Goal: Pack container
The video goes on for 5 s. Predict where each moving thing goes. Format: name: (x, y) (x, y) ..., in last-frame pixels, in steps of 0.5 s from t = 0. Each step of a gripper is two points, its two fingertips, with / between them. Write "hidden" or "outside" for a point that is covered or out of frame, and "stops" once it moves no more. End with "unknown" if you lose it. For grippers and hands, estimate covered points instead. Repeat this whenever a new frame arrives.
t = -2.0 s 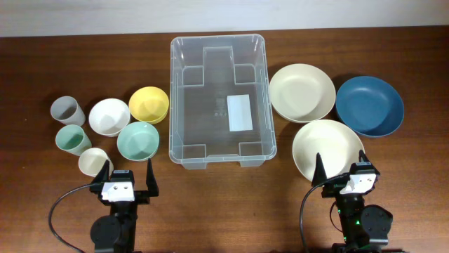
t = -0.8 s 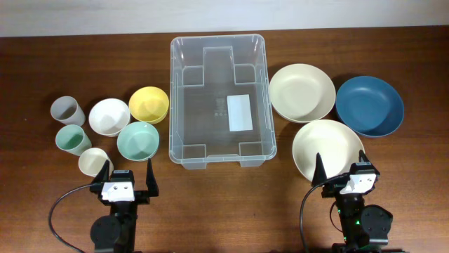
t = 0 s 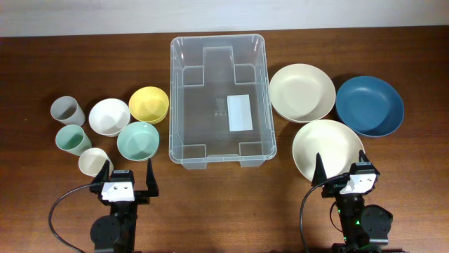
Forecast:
large cream bowl: (328, 153) (328, 153) (328, 153) (328, 153) (328, 153) (328, 153) (328, 153) (328, 153) (328, 153) (321, 144) (324, 146)
large beige bowl: (302, 93) (302, 93) (302, 93) (302, 93) (302, 93) (302, 93) (302, 93) (302, 93) (302, 93) (300, 79) (300, 79)
robot's right gripper: (319, 154)/(357, 152) (319, 154)/(357, 152) (320, 152)/(359, 150) (331, 149)/(372, 151) (346, 101)/(391, 101) (333, 118)/(371, 121) (354, 145)/(387, 162) (342, 147)/(373, 159) (342, 150)/(364, 158) (349, 154)/(349, 154) (358, 153)/(358, 153)

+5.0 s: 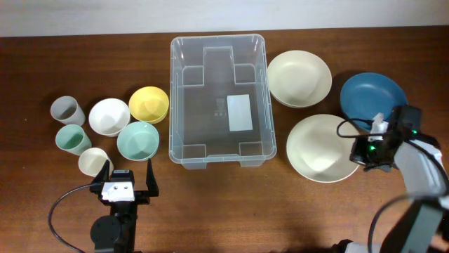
large cream bowl: (323, 148) (348, 110) (264, 93) (221, 75) (218, 79) (226, 88) stops
robot's right gripper: (356, 155)/(356, 155) (385, 114)/(385, 114) (304, 83)/(304, 83) (244, 57)/(244, 57) (248, 71)/(248, 71) (234, 70)/(254, 63) (281, 37)/(308, 34) (420, 69)/(444, 85) (397, 107)/(420, 122) (387, 114)/(406, 127) (390, 121)/(398, 127)

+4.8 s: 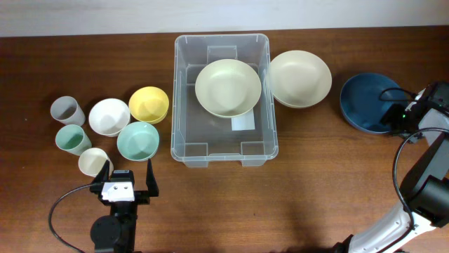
large blue bowl: (374, 103) (371, 105) (369, 108) (370, 108) (370, 108) (368, 106) (357, 100) (310, 75) (262, 51) (226, 67) (227, 87)
robot's right gripper: (386, 119)/(402, 130) (394, 123)/(394, 123) (405, 120)/(405, 120) (425, 77)/(425, 77) (406, 100)/(436, 119) (383, 117)/(402, 130) (390, 120)/(390, 120) (430, 78)/(430, 78) (298, 39)/(298, 39) (257, 55)/(257, 55) (248, 57)/(269, 52)

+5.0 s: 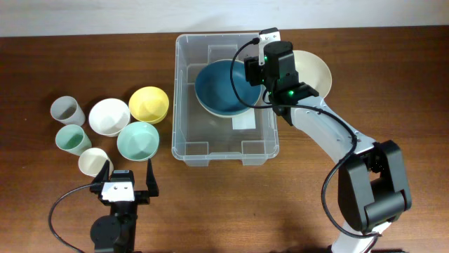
large beige bowl: (300, 79) (300, 79) (300, 79) (300, 79) (308, 88) (332, 52) (249, 65) (227, 76) (227, 82) stops
robot's right gripper: (248, 57)/(269, 52) (271, 45)/(296, 42) (343, 59)/(364, 65) (314, 88)/(330, 93) (328, 94)/(328, 94) (386, 54)/(386, 54) (263, 54)/(263, 54) (241, 55)/(273, 46) (356, 27)/(399, 31) (386, 37)/(427, 46) (386, 37)/(426, 47)

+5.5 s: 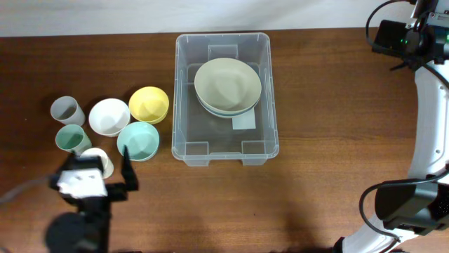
robot's left gripper: (76, 150)/(125, 146) (69, 130)/(123, 130) (69, 158)/(100, 128) (60, 183)/(77, 151) (80, 187)/(96, 158) (87, 187)/(100, 164) (84, 191)/(100, 163) (70, 183)/(89, 152) (63, 179)/(82, 147) (84, 182)/(92, 170) (88, 175)/(88, 175)

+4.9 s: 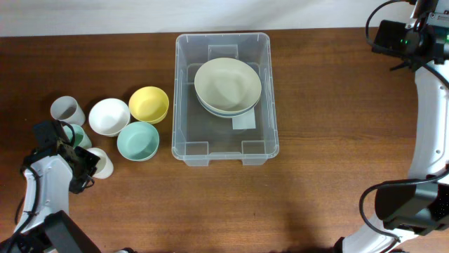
cream cup: (95, 162) (98, 166) (133, 119) (183, 84) (233, 86) (248, 104) (254, 115) (258, 123) (256, 127) (256, 131) (255, 133)
robot's left gripper: (88, 176)/(89, 174) (91, 180)/(91, 180) (79, 123)/(79, 123) (180, 80)/(181, 80) (225, 85)/(225, 85) (240, 103)/(241, 103) (244, 114)/(244, 114) (245, 122)/(246, 122) (245, 122)/(245, 122) (241, 124)/(250, 126) (242, 111)/(253, 114)

